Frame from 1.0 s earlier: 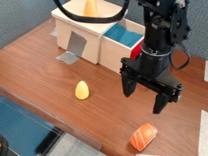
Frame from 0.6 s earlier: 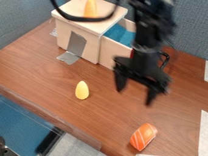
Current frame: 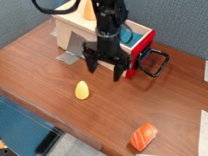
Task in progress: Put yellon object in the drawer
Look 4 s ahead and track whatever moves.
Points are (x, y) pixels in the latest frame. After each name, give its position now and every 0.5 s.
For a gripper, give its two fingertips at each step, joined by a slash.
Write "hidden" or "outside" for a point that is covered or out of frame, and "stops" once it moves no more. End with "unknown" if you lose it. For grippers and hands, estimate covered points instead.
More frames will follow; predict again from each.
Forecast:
yellow toy corn piece: (82, 91) (82, 91) (82, 91) (84, 92) (105, 72) (140, 40) (140, 36) (132, 39) (127, 41)
black robot gripper: (92, 72)/(116, 81) (76, 79)/(100, 87) (66, 83)/(91, 92) (77, 87)/(90, 92) (98, 66)/(111, 69) (133, 36)/(146, 38) (134, 32)/(147, 34) (125, 35)/(139, 36) (120, 36)/(135, 37)

